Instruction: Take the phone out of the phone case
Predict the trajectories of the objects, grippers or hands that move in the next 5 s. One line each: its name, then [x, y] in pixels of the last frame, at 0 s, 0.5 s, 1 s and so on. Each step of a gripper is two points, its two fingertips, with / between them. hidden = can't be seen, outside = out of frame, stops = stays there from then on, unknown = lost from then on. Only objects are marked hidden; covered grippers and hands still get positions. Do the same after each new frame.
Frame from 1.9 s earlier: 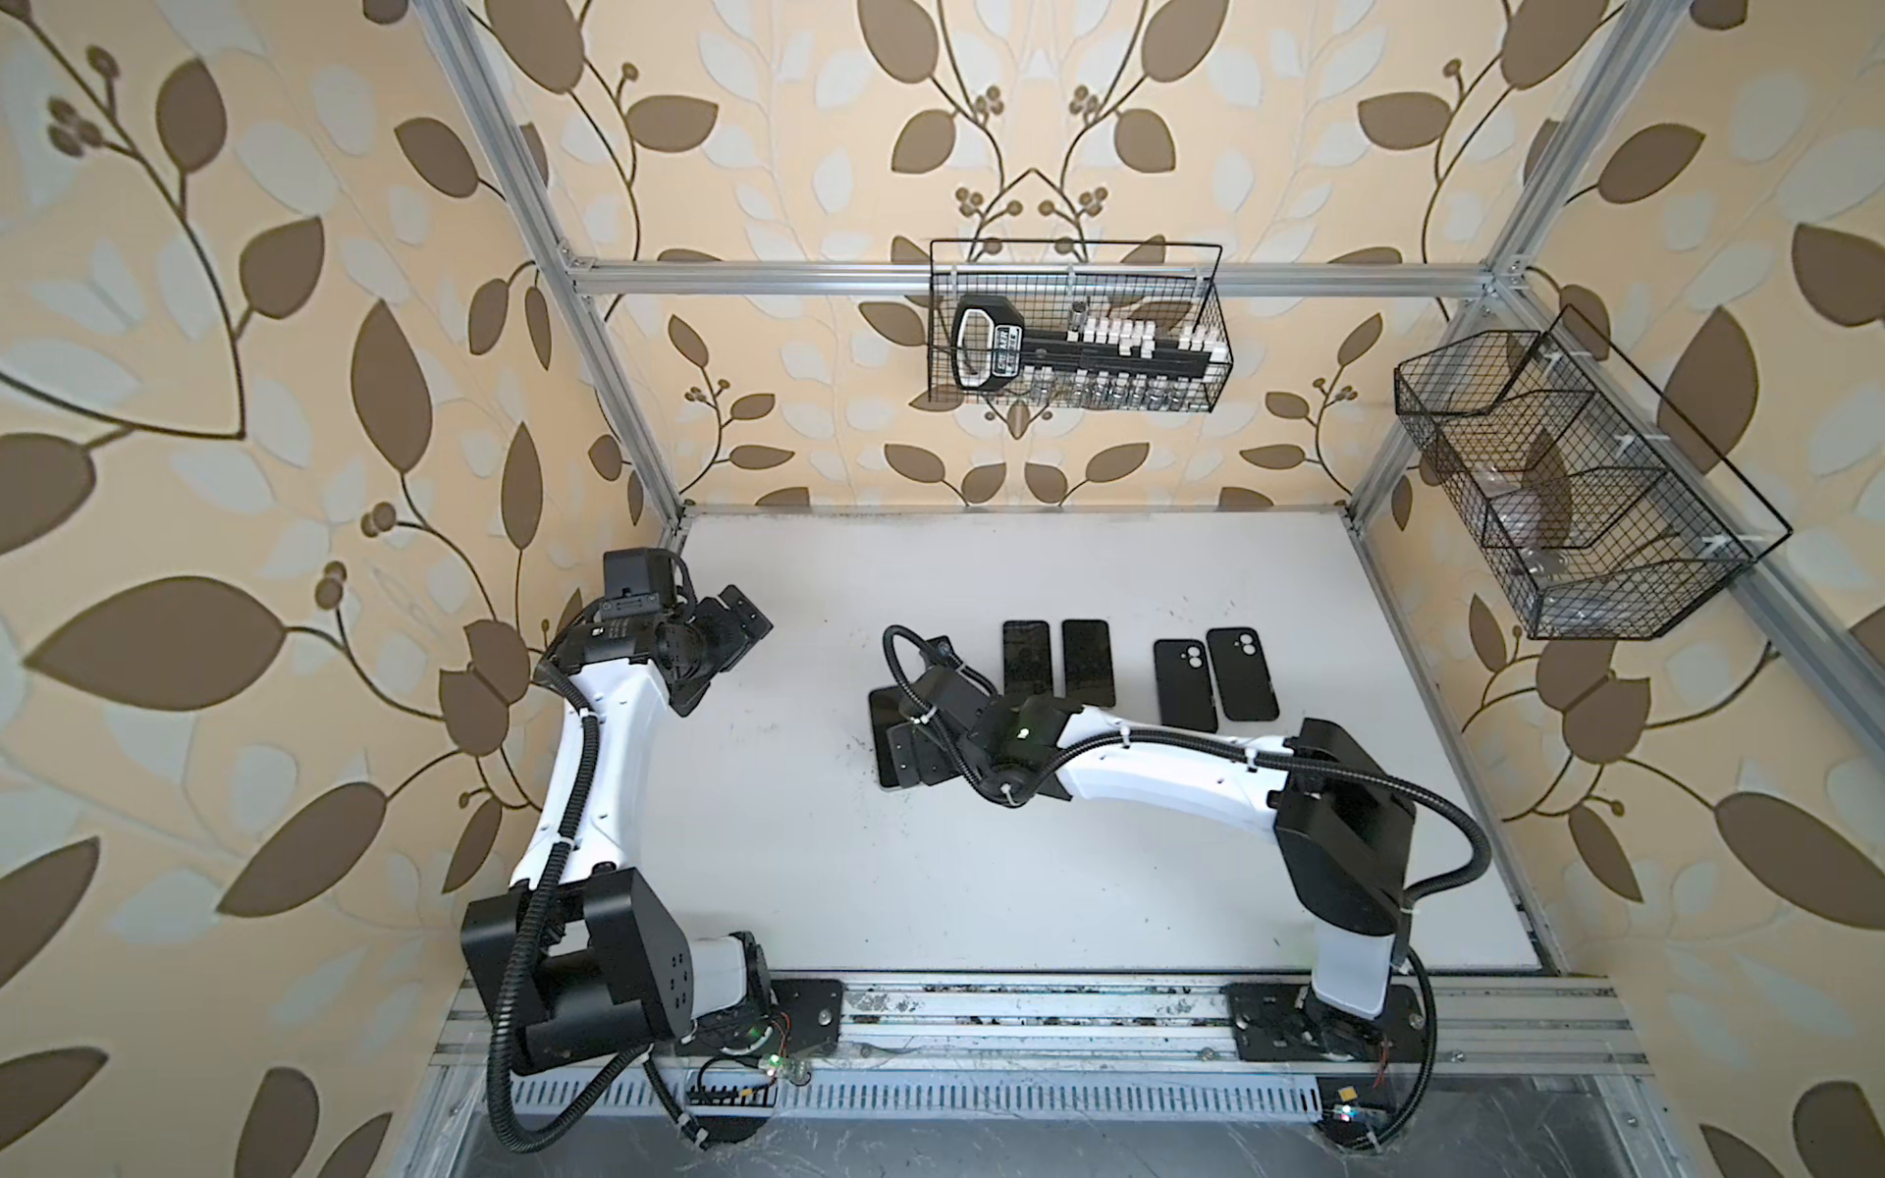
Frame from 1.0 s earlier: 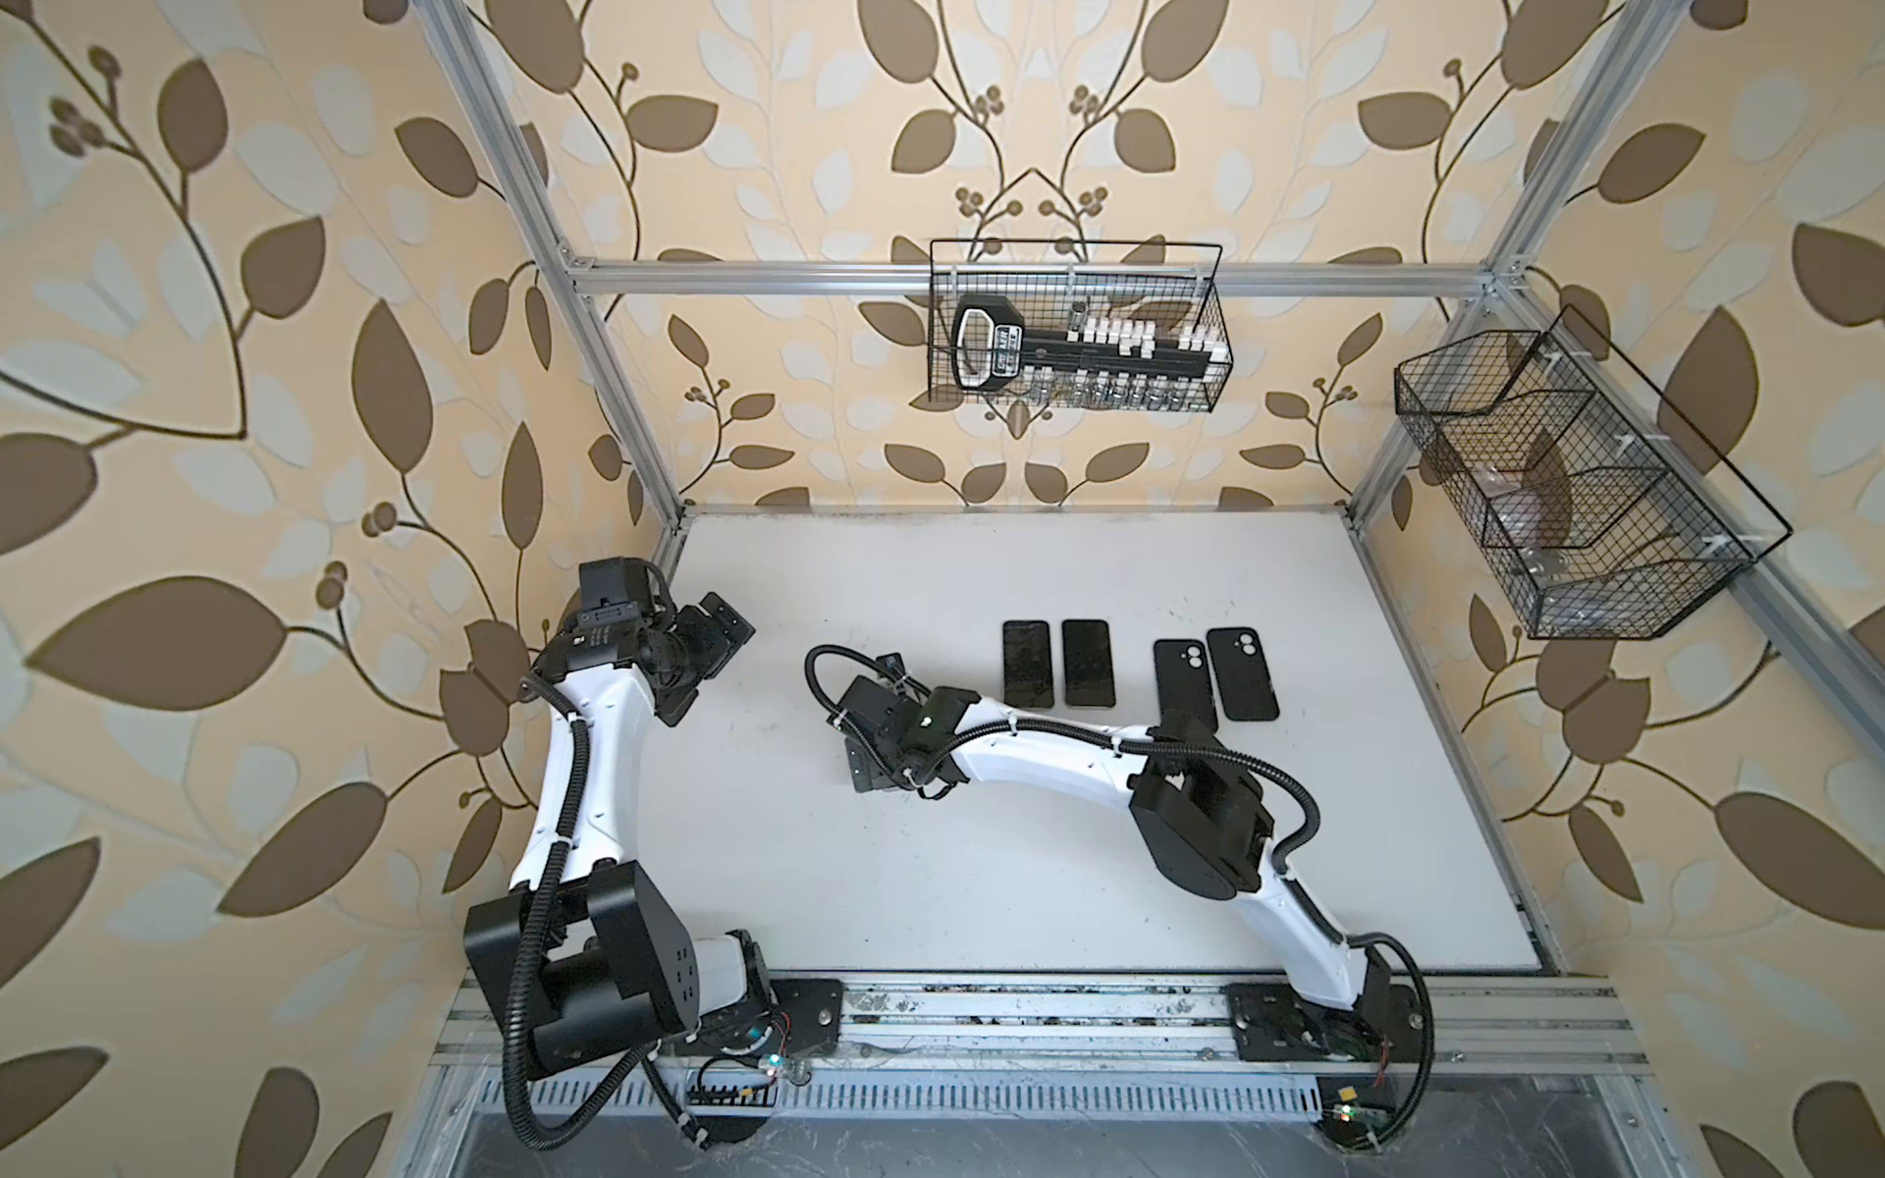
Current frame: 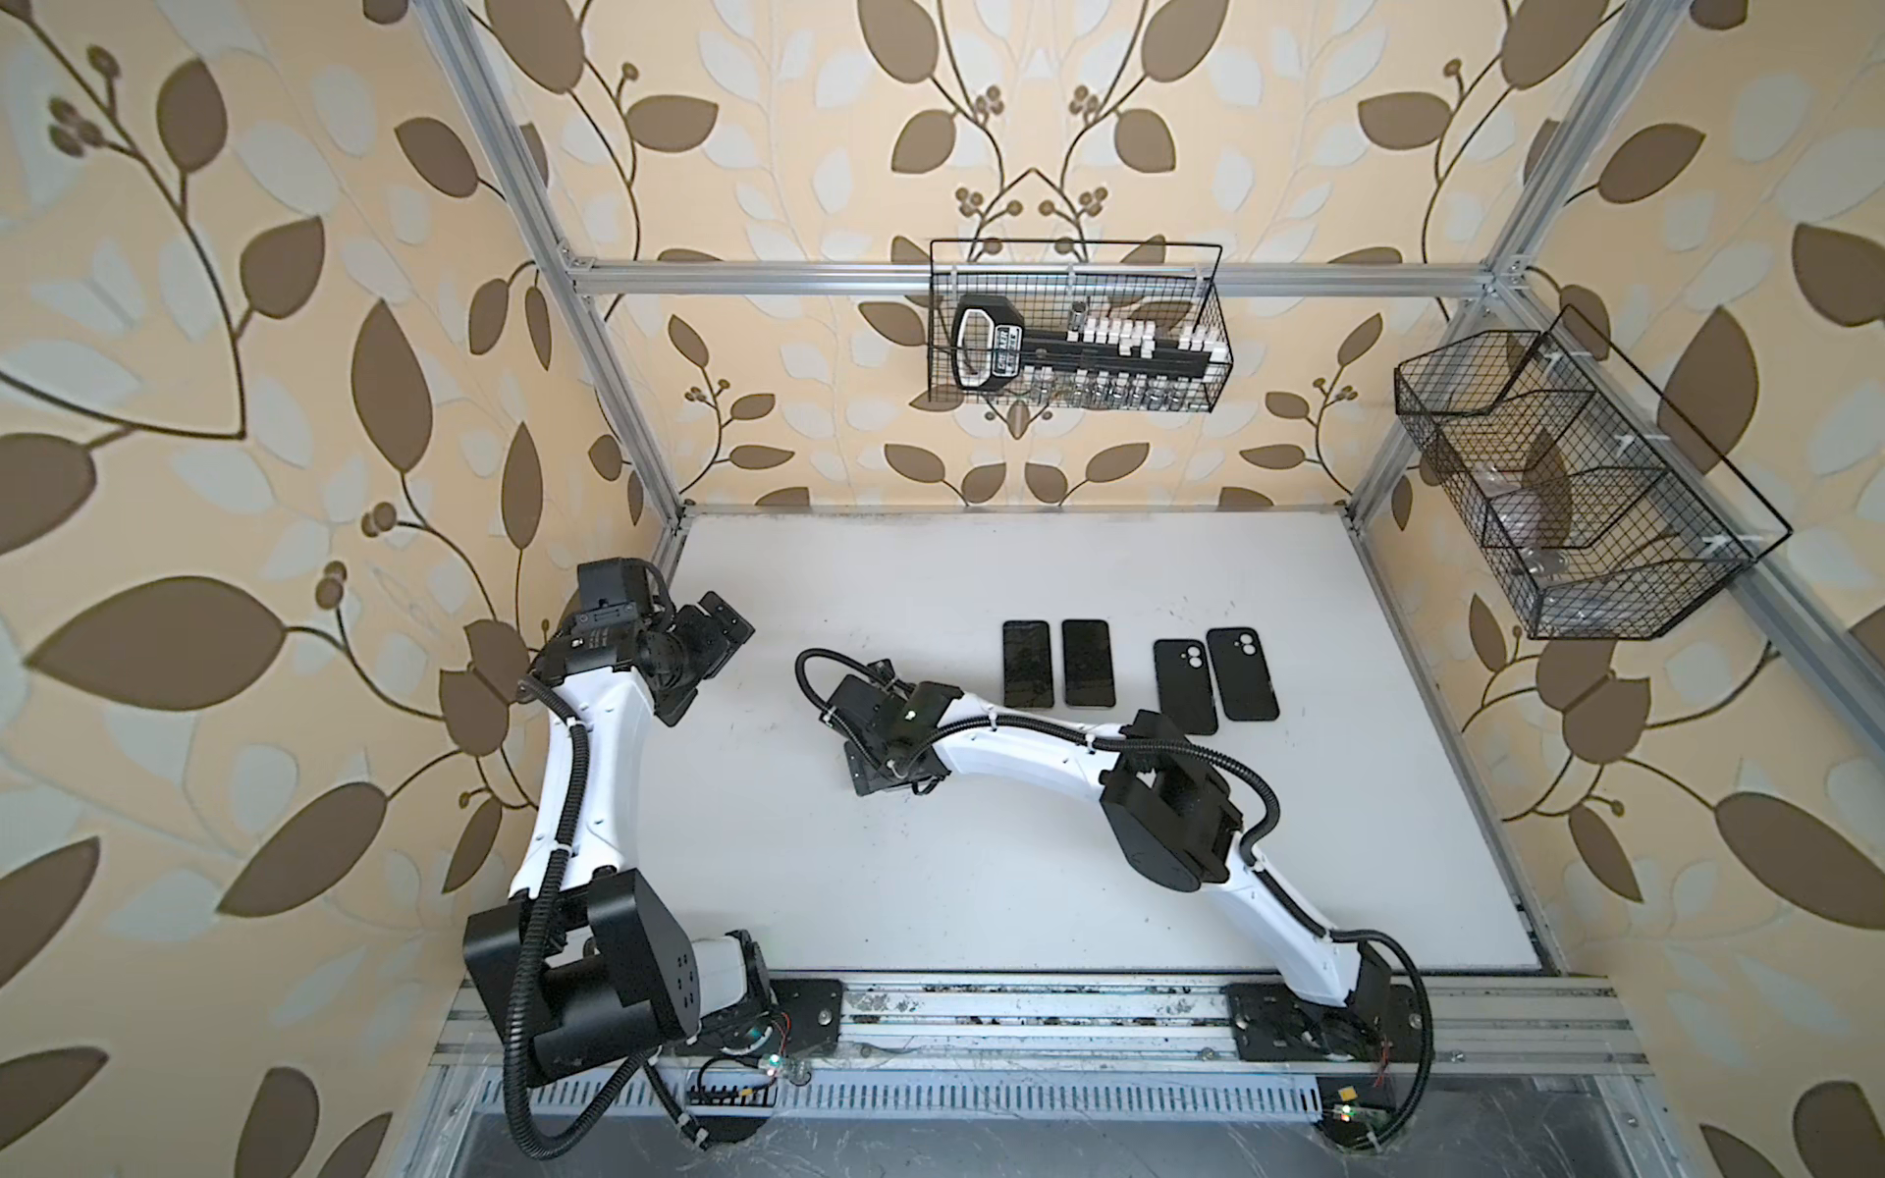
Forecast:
black phone in a light case: [898, 736] [898, 736] [907, 733] [922, 729] [932, 726] [934, 723] [934, 718] stops
robot's left gripper: [698, 687]/[748, 627] [698, 688]/[748, 628] [700, 692]/[750, 632] [731, 709]/[774, 647] [784, 725]/[816, 662] [828, 745]/[859, 686] [861, 741]/[893, 691] [881, 729]/[906, 691] [896, 709]/[909, 687] [905, 693]/[907, 688] [906, 683]/[908, 678]
robot's right gripper: [871, 764]/[932, 746] [880, 761]/[931, 746] [888, 754]/[936, 739] [913, 750]/[960, 734] [916, 746]/[963, 730] [920, 751]/[966, 735] [920, 745]/[965, 730] [915, 743]/[961, 728] [909, 738]/[955, 725] stops

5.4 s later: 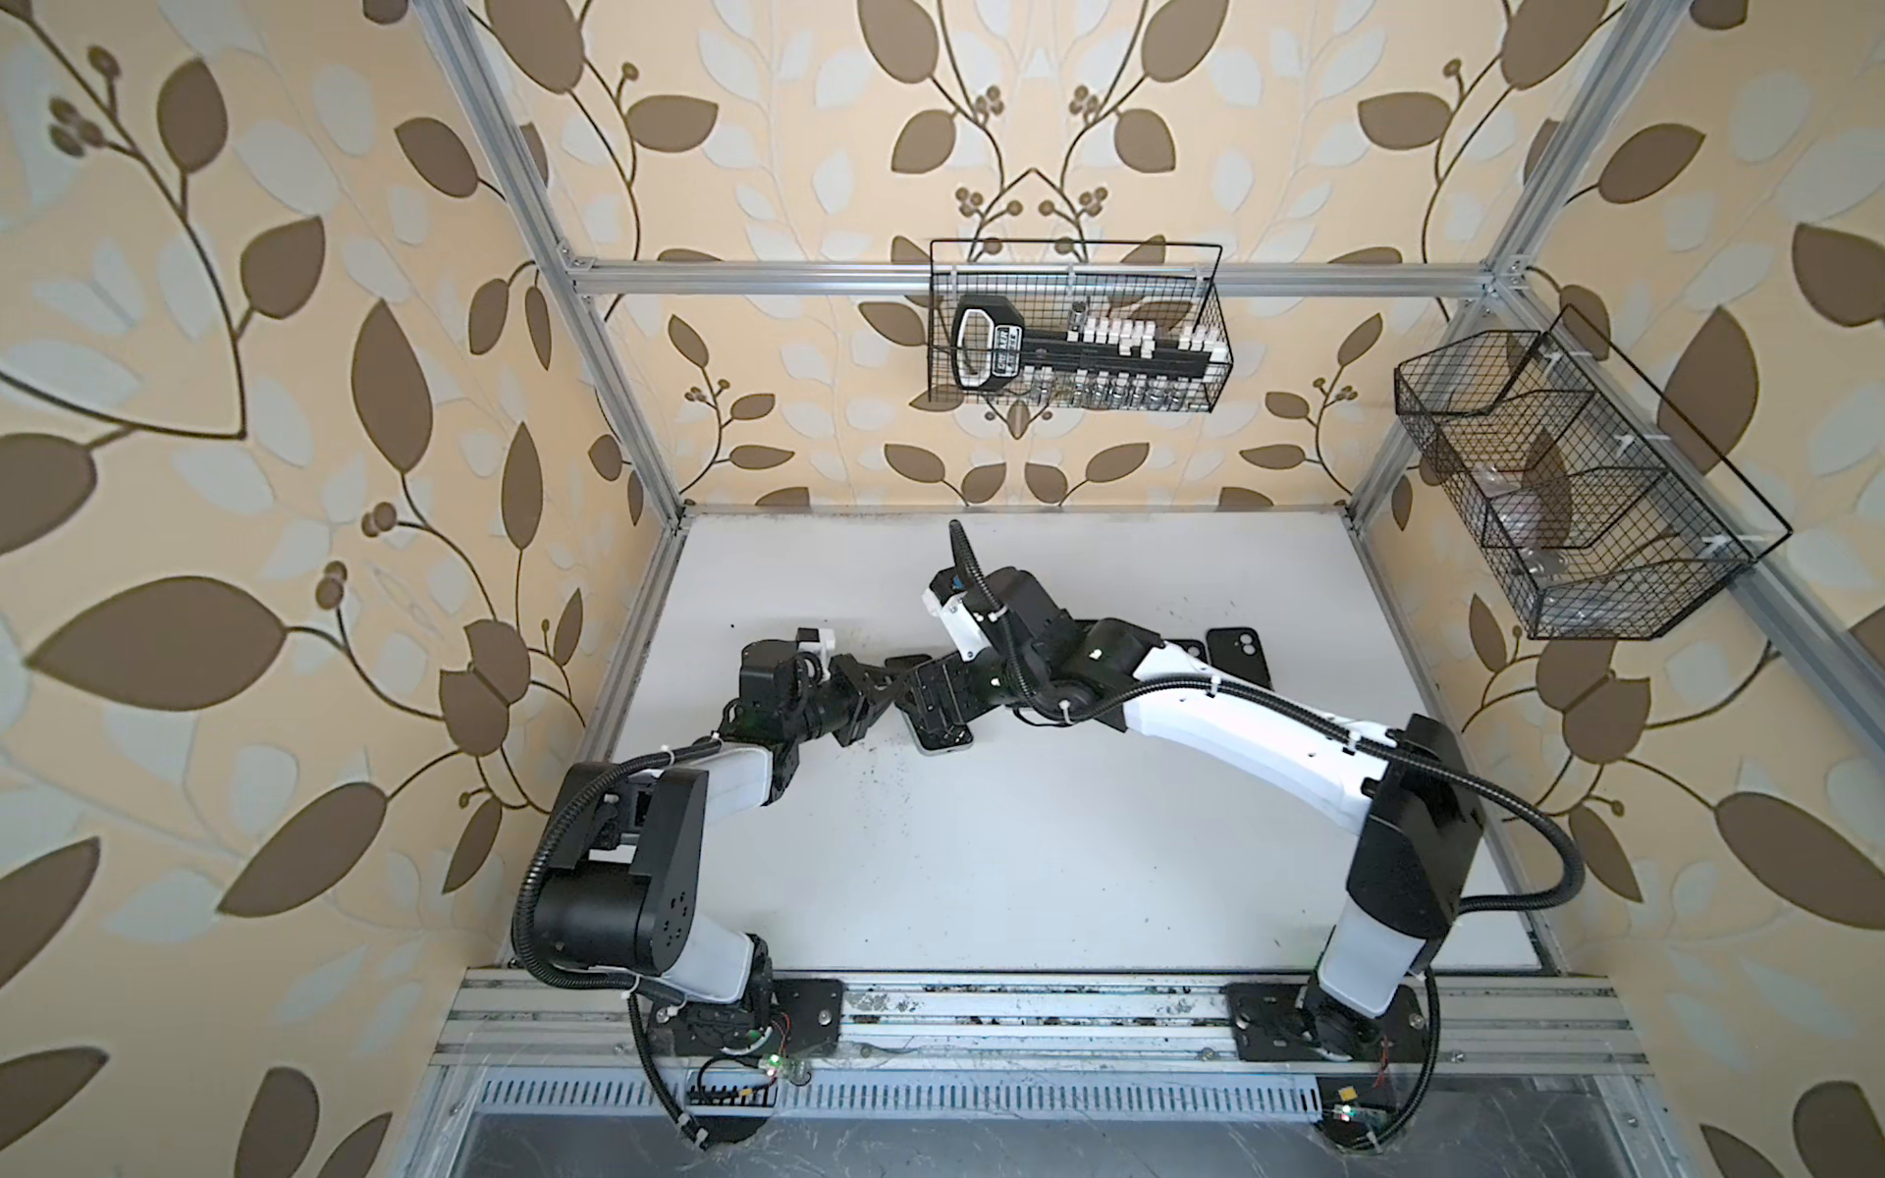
black phone in a light case: [928, 701] [917, 690] [907, 680] [908, 668] [954, 648] [962, 628] stops
robot's left gripper: [907, 681]/[908, 676] [886, 660]/[888, 656] [885, 667]/[887, 663] [880, 642]/[883, 637] [922, 626]/[924, 621] [926, 605]/[927, 601] stops
robot's right gripper: [899, 697]/[961, 670] [940, 673]/[998, 649] [990, 685]/[1039, 667] [1005, 707]/[1051, 695] [991, 723]/[1024, 718] [975, 699]/[992, 704] [971, 687]/[980, 692] [971, 682]/[976, 685] stops

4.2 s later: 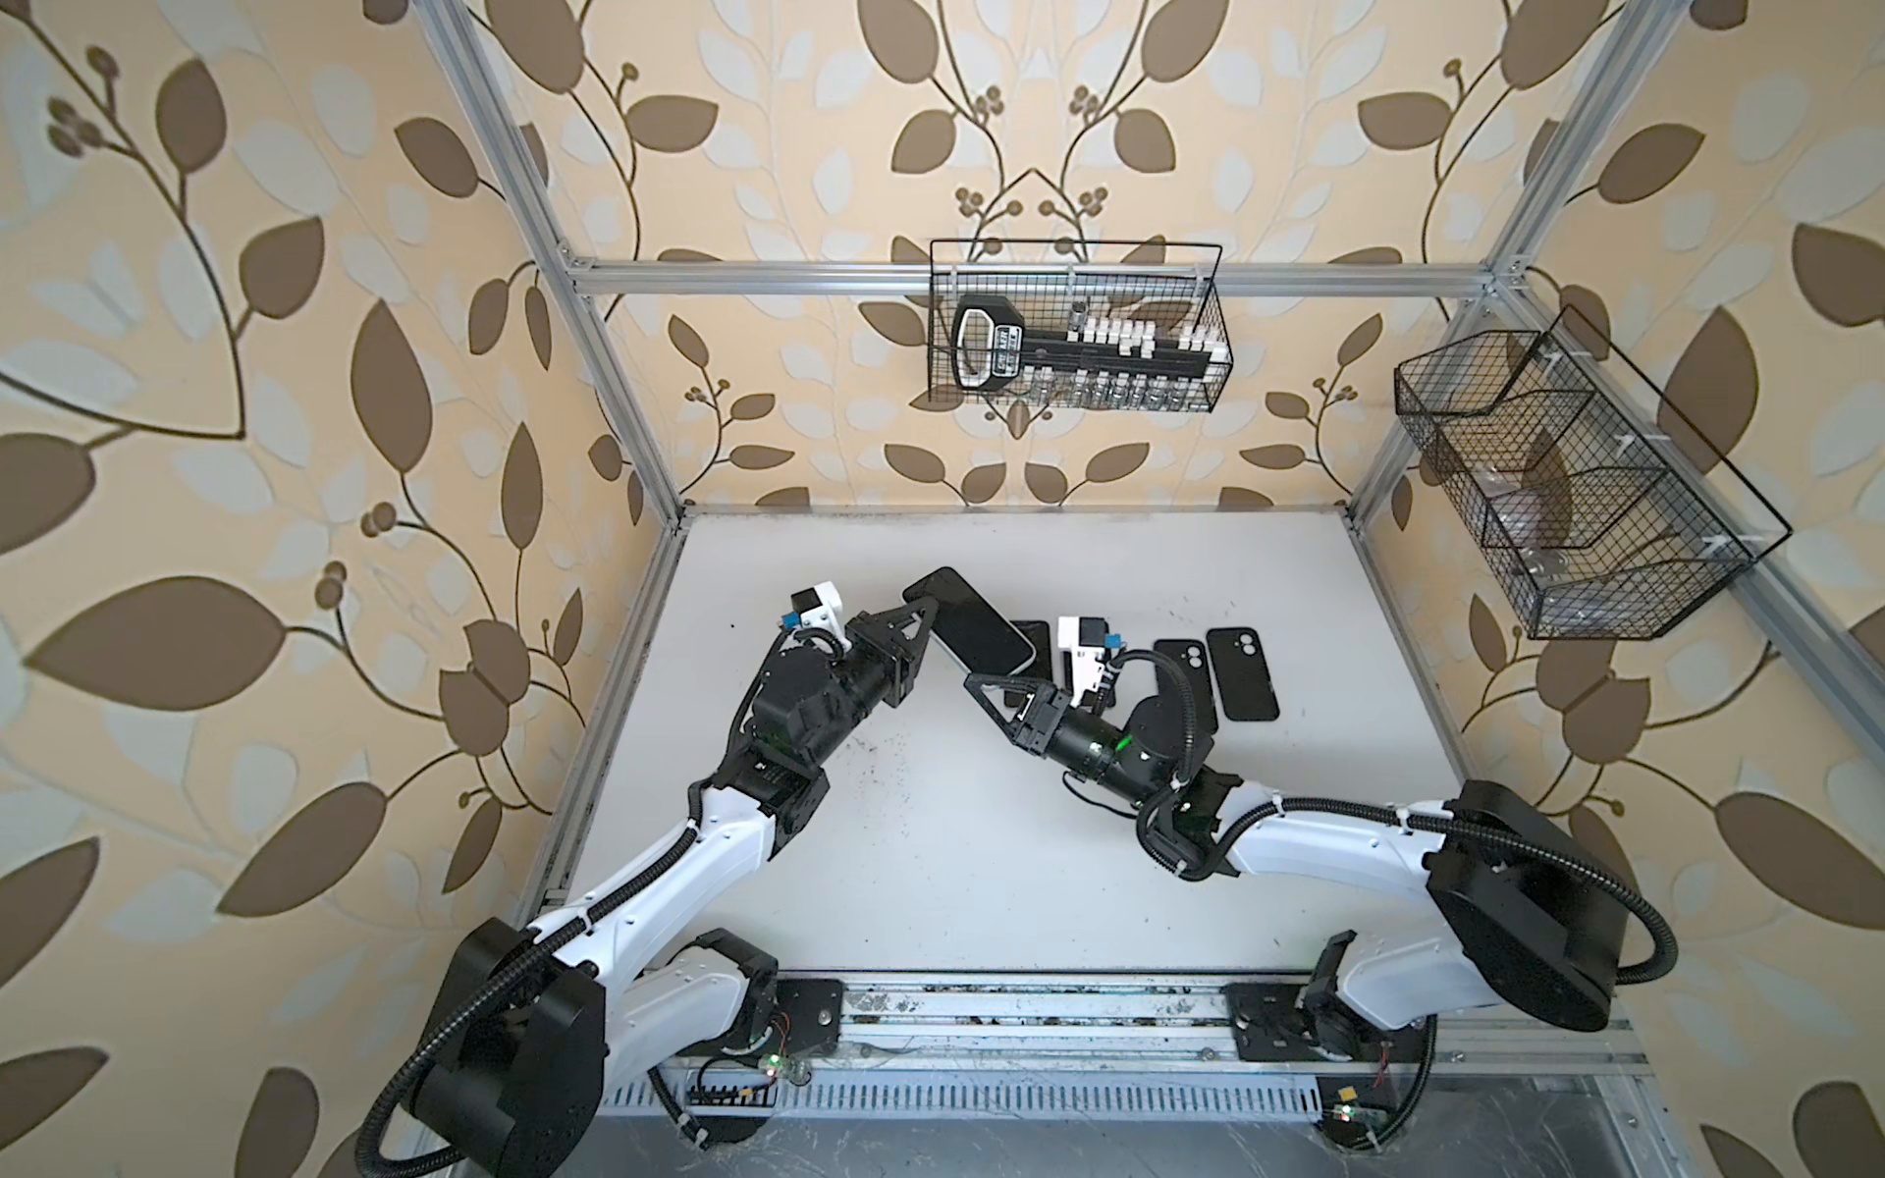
black phone in a light case: [969, 624] [972, 621] [969, 631] [972, 638] [972, 630] [963, 590] [988, 571] [1005, 578] [1015, 587] stops
robot's left gripper: [934, 609]/[934, 604] [935, 606]/[935, 601] [933, 621]/[932, 615] [936, 623]/[935, 617] [937, 615]/[936, 609] [932, 574]/[932, 568] [971, 529]/[973, 525] [987, 537]/[989, 535] [1008, 548]/[1010, 546] stops
robot's right gripper: [968, 680]/[971, 682] [968, 678]/[969, 680] [964, 688]/[967, 688] [966, 696]/[970, 693] [977, 721]/[981, 717] [1015, 706]/[1031, 691] [1054, 665]/[1085, 631] [1053, 681]/[1074, 649] [1025, 680]/[1036, 657] stops

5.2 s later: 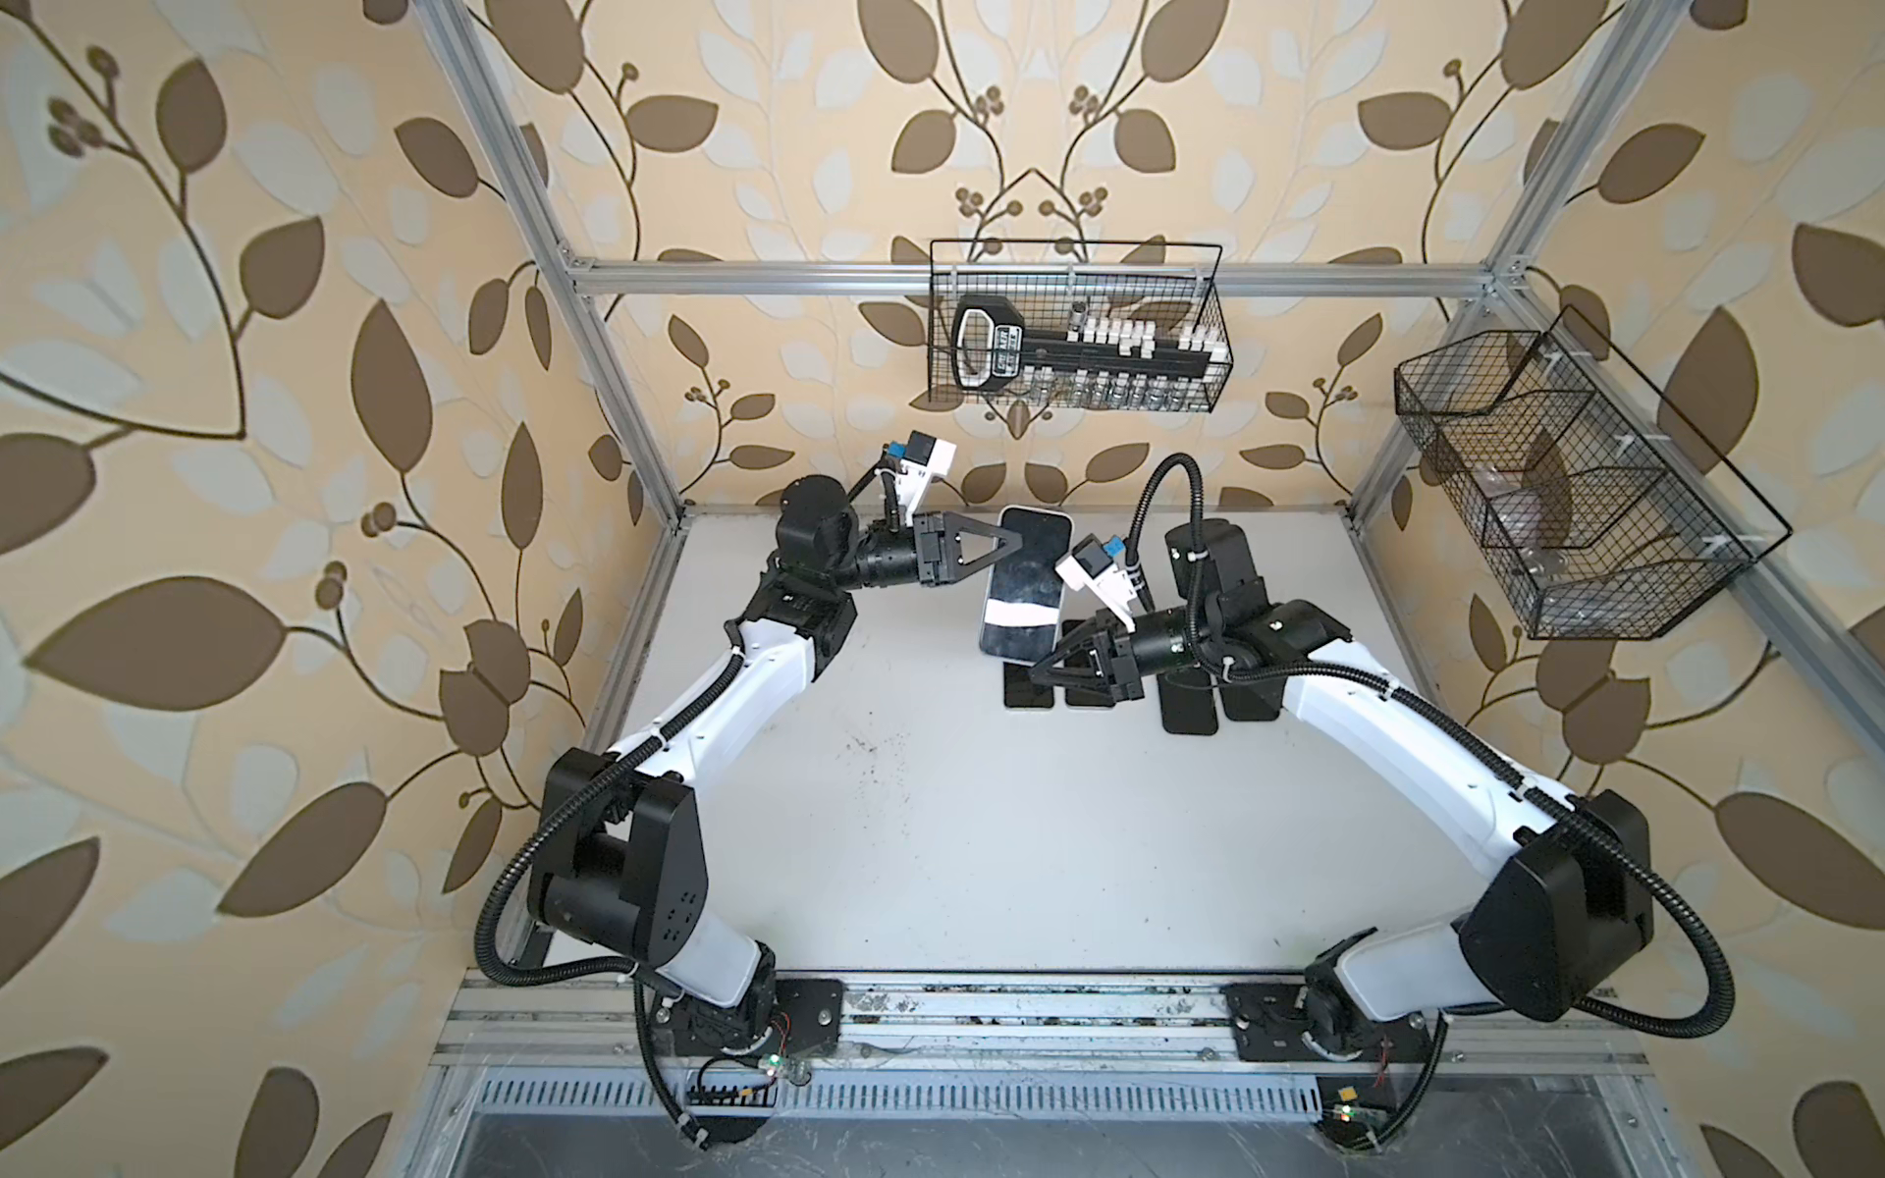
black phone in a light case: [1025, 583] [1025, 586] [1029, 598] [1031, 605] [1031, 596] [1027, 581] [1011, 582] [984, 601] stops
robot's left gripper: [1022, 543]/[1023, 542] [1021, 545]/[1022, 543] [1026, 553]/[1026, 551] [1029, 562]/[1028, 558] [1025, 560]/[1026, 556] [1005, 545]/[1005, 540] [987, 548]/[988, 543] [952, 579]/[952, 574] stops
robot's right gripper: [1032, 673]/[1032, 669] [1037, 677]/[1037, 673] [1042, 691]/[1041, 686] [1039, 695]/[1039, 691] [1057, 693]/[1057, 686] [1080, 693]/[1083, 680] [1093, 693]/[1107, 665] [1089, 683]/[1118, 676] [1042, 671]/[1068, 677] [1037, 655]/[1060, 665] [1037, 647]/[1058, 658]

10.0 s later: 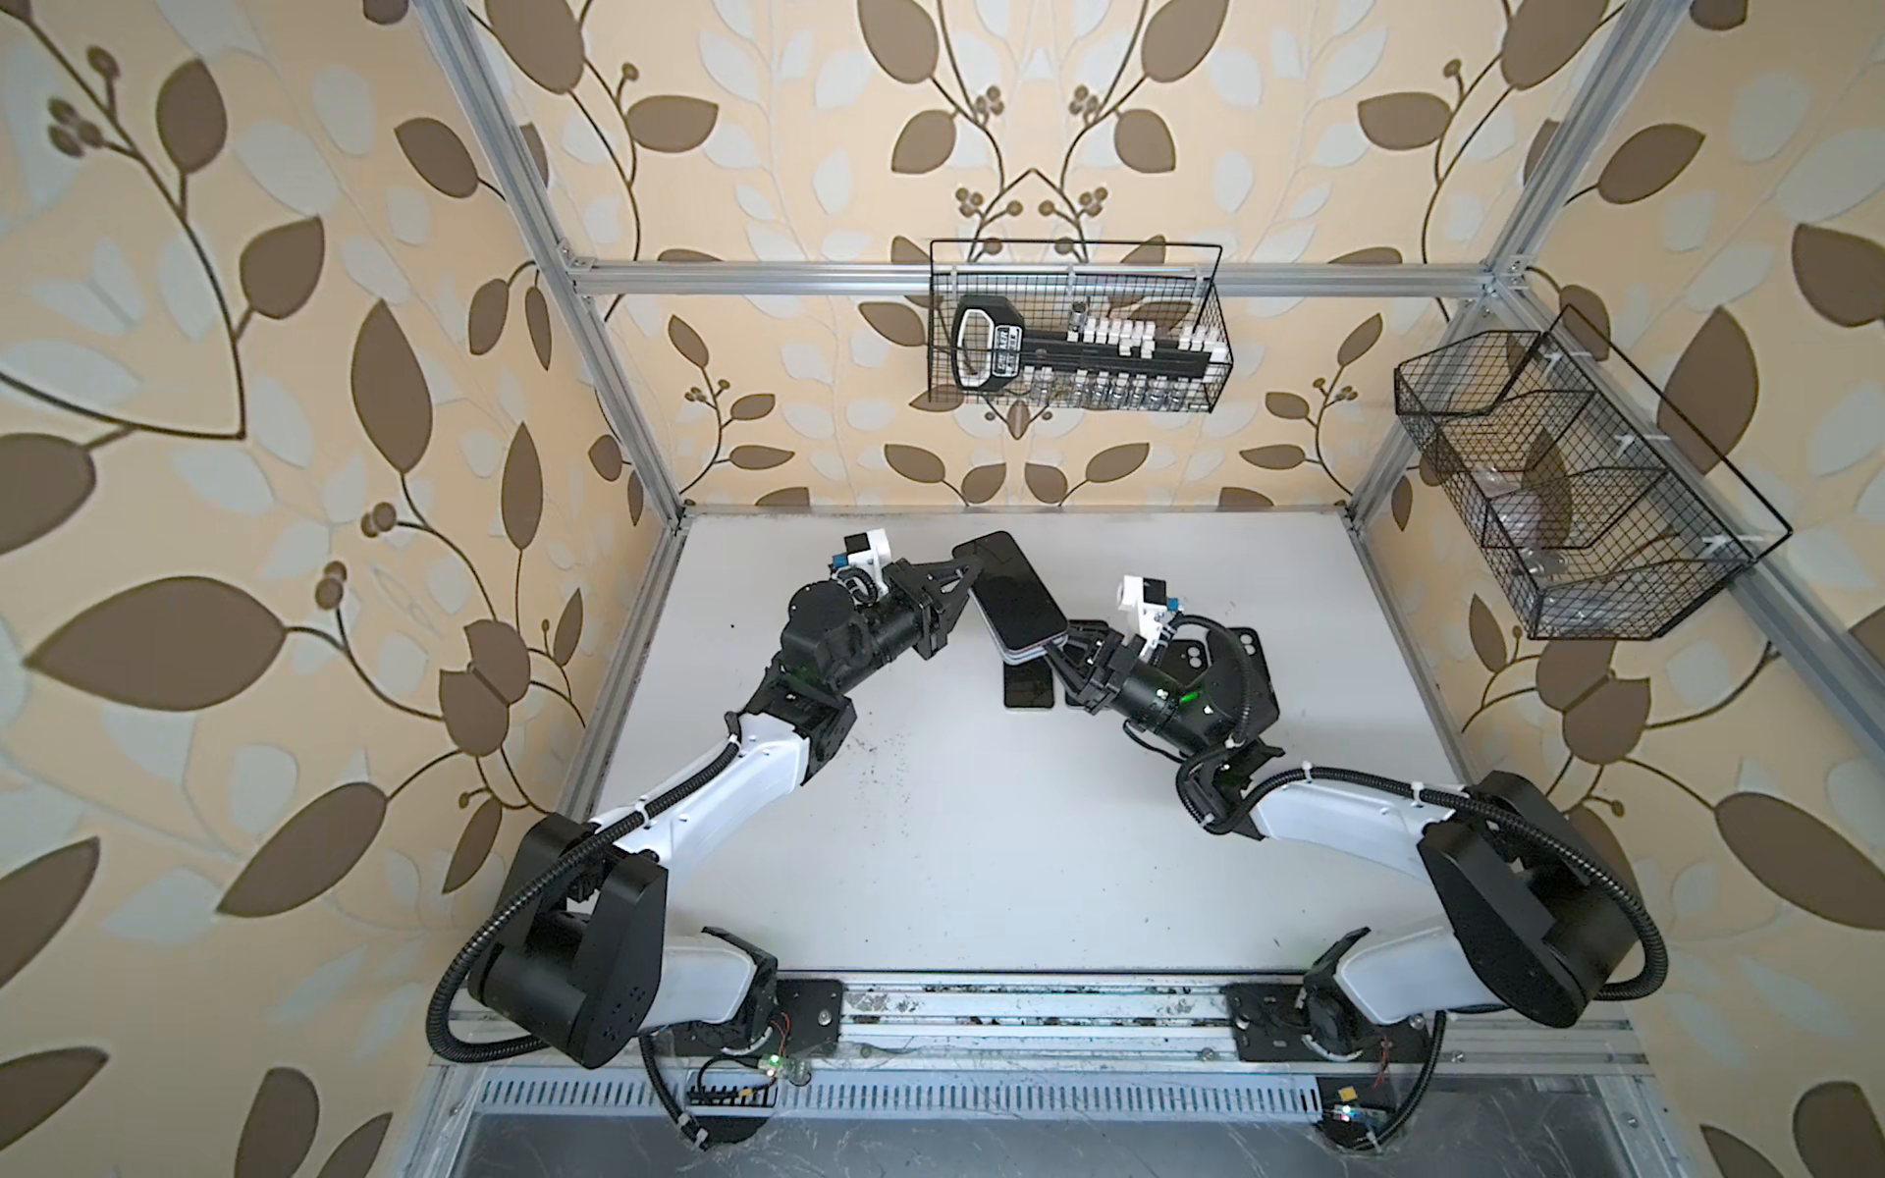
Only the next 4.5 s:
robot's left gripper: [981, 568]/[981, 563] [975, 593]/[975, 553] [961, 622]/[967, 564] [953, 652]/[952, 585] [966, 659]/[965, 590] [972, 656]/[972, 588] [974, 655]/[974, 588] [975, 654]/[975, 586] [976, 654]/[979, 589] [979, 639]/[982, 612]

